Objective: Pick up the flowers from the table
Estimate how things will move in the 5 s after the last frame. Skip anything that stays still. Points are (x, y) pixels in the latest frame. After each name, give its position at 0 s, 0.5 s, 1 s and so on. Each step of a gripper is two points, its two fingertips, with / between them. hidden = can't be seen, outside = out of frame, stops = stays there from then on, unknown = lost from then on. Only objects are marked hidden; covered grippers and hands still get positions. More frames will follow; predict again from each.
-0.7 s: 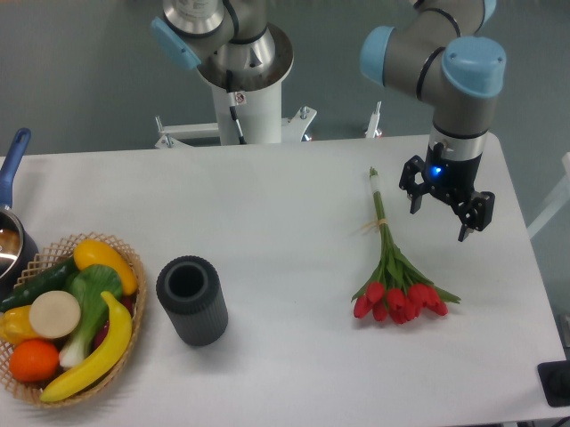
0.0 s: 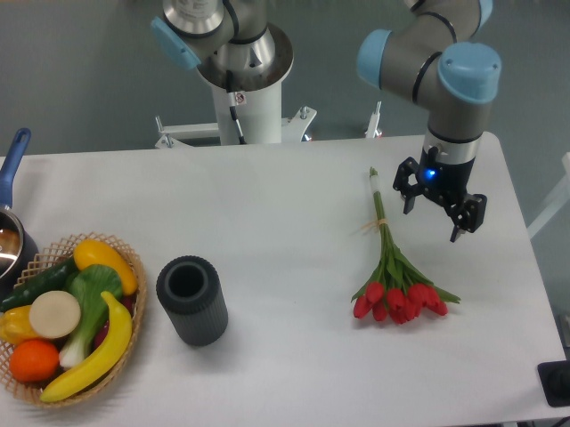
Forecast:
gripper: (456, 237)/(412, 211) (427, 230)/(381, 209) (399, 225)/(353, 210) (404, 233)/(358, 224) (413, 249)/(367, 240) (410, 255)/(365, 245) (410, 258)/(366, 248) (409, 260)/(366, 250) (398, 260)/(375, 255) (396, 259)/(379, 256) (409, 253)/(391, 249)

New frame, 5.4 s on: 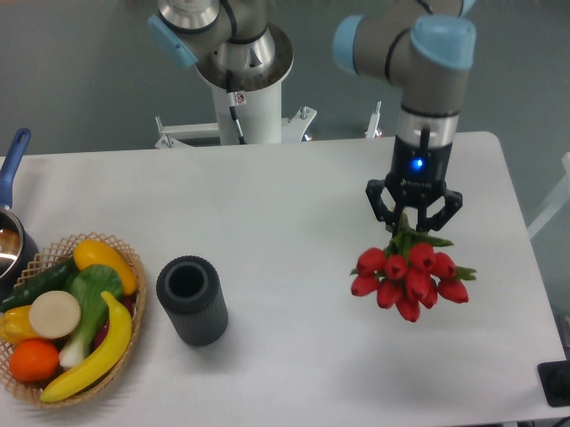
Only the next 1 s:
bouquet of red tulips: (409, 254) (379, 234) (327, 213)
gripper: (418, 245)/(396, 242) (387, 241)/(360, 233) (330, 238)/(304, 226)

